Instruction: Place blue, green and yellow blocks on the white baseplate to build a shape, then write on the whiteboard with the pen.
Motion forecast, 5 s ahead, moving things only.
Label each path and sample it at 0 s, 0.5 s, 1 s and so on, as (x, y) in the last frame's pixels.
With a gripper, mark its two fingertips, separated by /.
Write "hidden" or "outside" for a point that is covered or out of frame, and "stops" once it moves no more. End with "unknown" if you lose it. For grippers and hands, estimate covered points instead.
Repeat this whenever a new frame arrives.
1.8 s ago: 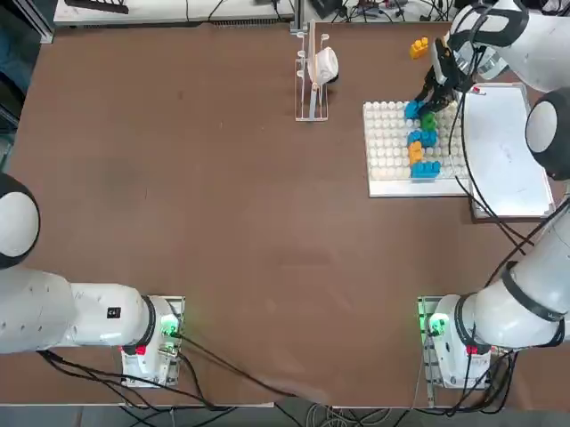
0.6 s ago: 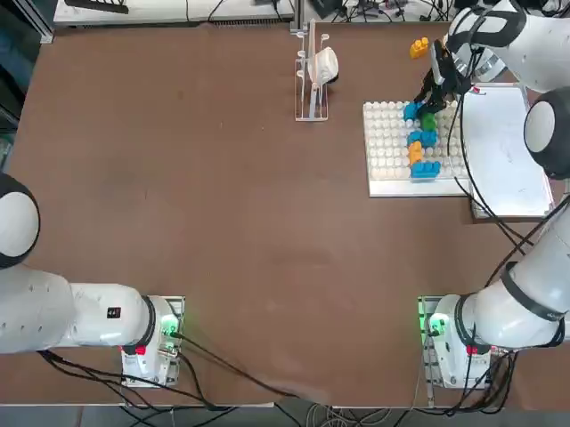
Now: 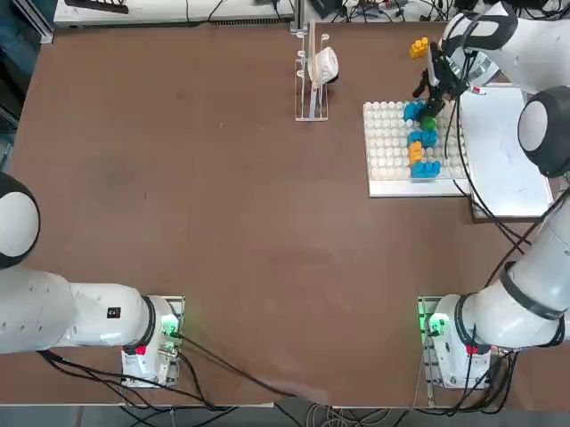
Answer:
right gripper: (414, 96)/(422, 118) (414, 72)/(416, 96) (436, 59)/(436, 85) (456, 65)/(459, 90) (466, 74)/(470, 98) (459, 80)/(465, 103) (460, 78)/(466, 101) (461, 80)/(465, 102) (460, 81)/(464, 99) (460, 82)/(463, 92) (460, 82)/(463, 92)

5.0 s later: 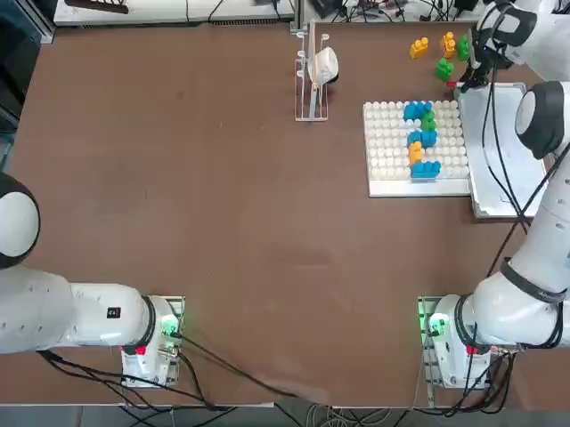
white marker pen with red cap: (466, 85) (474, 75) (485, 85) (500, 106) (507, 126) (507, 138) (510, 142) (505, 144) (497, 140) (487, 128) (484, 118)
right gripper: (460, 82)/(463, 92) (470, 70)/(473, 81) (484, 81)/(486, 93) (500, 100)/(500, 113) (506, 120)/(506, 133) (506, 132)/(506, 145) (509, 135)/(509, 148) (504, 137)/(504, 149) (496, 133)/(495, 145) (485, 120)/(484, 133) (481, 110)/(481, 122)

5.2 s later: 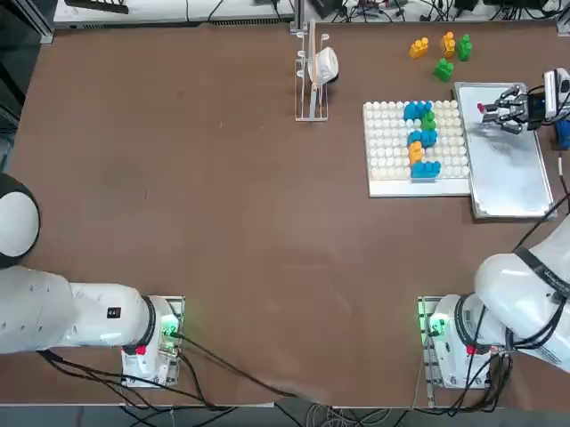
white marker pen with red cap: (485, 117) (493, 118) (493, 114) (486, 105) (479, 95) (484, 85) (501, 77) (483, 77) (466, 77) (464, 83) (466, 86)
right gripper: (482, 109)/(484, 120) (491, 111)/(491, 122) (491, 107)/(491, 119) (483, 98)/(483, 109) (474, 88)/(475, 100) (478, 79)/(480, 90) (494, 70)/(498, 81) (478, 71)/(481, 82) (461, 73)/(464, 83) (460, 78)/(462, 88) (462, 81)/(464, 91)

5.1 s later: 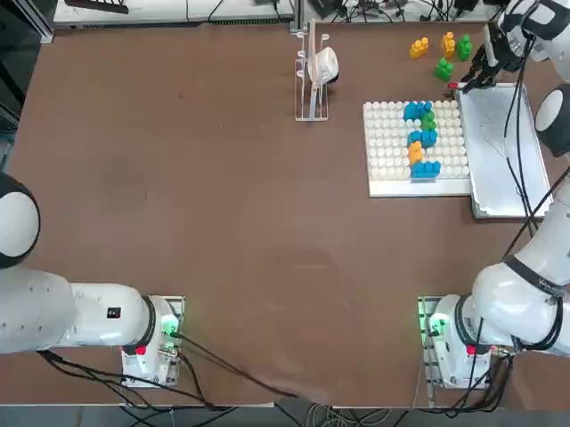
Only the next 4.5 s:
white marker pen with red cap: (467, 86) (471, 96) (473, 101) stops
right gripper: (462, 81)/(465, 92) (466, 90)/(468, 101) (468, 92)/(471, 107) (472, 77)/(477, 96) (480, 53)/(486, 72) (488, 29)/(494, 47) (492, 17)/(499, 35) outside outside outside

